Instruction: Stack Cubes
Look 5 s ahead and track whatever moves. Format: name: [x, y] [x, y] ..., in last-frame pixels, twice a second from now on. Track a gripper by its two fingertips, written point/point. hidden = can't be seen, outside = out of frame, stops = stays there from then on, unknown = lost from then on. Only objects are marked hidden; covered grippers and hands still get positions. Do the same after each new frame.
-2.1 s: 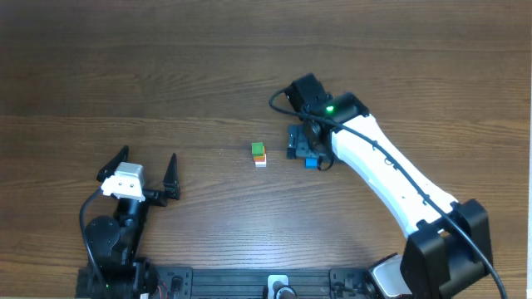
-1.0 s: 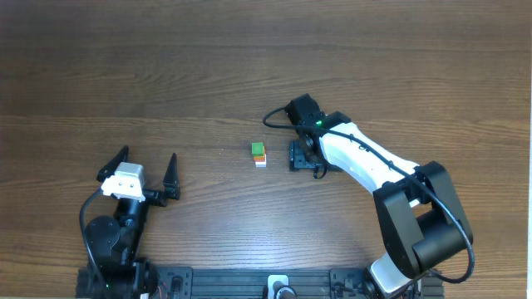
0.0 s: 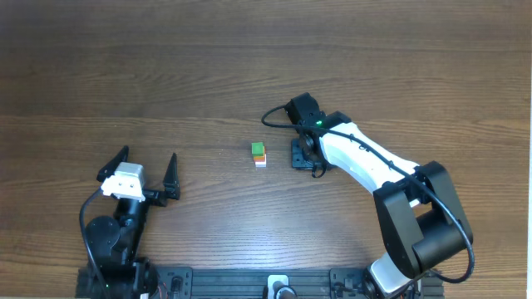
robot's right gripper: [304, 161]/[316, 161] [307, 161]/[313, 161] [301, 144]/[307, 143] [265, 140]/[272, 139] [254, 147]/[261, 147] [256, 145]/[262, 144] stops

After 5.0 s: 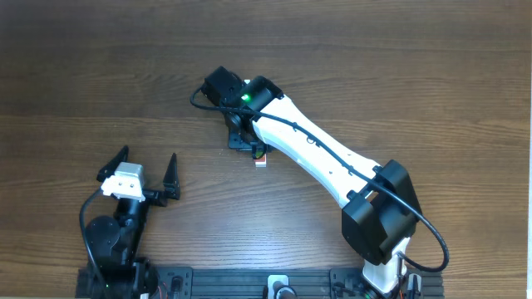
robot's right gripper: [255, 143]/[261, 142] [254, 143]/[260, 143] [249, 144]/[267, 144] [243, 137]/[283, 137] [333, 76]/[382, 84] [381, 112]/[431, 123] [382, 145]/[428, 153] [374, 151]/[418, 156] [368, 151]/[412, 155] stops

